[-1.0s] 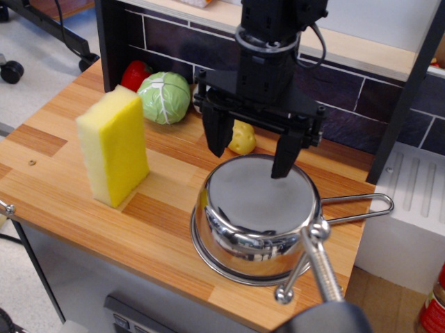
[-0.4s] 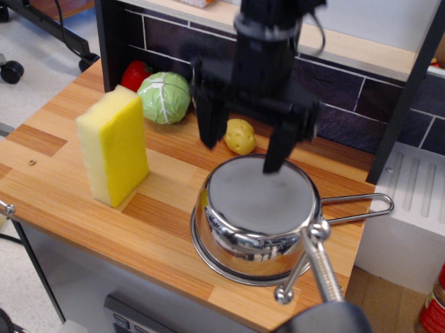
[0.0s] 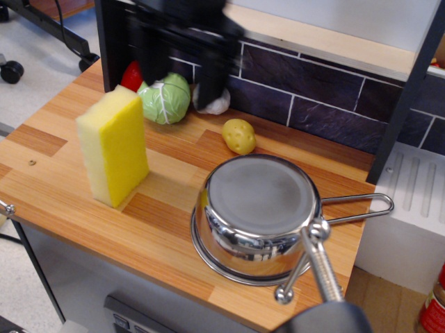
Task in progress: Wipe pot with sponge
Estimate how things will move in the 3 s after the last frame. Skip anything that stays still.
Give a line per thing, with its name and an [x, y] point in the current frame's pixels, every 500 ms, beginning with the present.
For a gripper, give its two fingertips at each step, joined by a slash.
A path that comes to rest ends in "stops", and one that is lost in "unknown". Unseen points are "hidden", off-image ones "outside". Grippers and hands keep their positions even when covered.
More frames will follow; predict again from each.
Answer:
yellow sponge: [114, 146] [114, 146] [114, 146] [144, 139] [173, 131] [215, 144] [238, 157]
black robot gripper: [151, 83]/[202, 108] [92, 82]/[134, 107] [86, 107]/[126, 133] [128, 105]/[158, 124] [170, 104]/[191, 115] [215, 123]/[236, 132] [251, 143]/[273, 151]

